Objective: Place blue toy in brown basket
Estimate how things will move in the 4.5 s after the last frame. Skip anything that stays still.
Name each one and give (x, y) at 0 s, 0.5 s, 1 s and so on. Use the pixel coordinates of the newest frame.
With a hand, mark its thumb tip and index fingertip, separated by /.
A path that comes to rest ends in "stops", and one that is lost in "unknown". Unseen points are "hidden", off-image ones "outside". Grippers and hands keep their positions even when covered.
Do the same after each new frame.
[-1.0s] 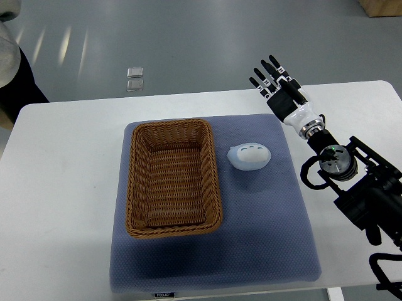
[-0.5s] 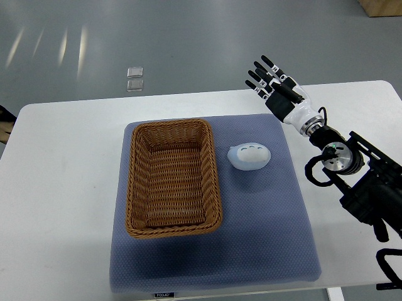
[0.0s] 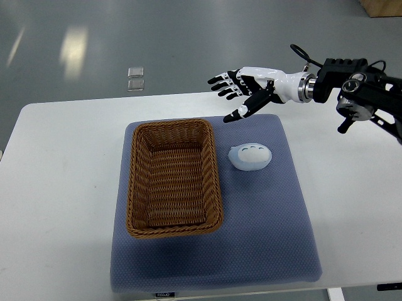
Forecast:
light blue plush toy: (249, 157) (249, 157) (249, 157) (249, 157) (249, 157) (252, 156) (201, 131) (171, 144) (168, 166) (168, 170)
black and white robot hand: (225, 120)/(209, 82) (239, 138)/(217, 103) (253, 155)/(226, 124) (252, 167)/(227, 135) (254, 171)/(231, 140) (251, 164)/(242, 142) (202, 137)/(193, 114) (172, 149)/(162, 128) (170, 174)/(153, 149) (158, 166)/(137, 133)

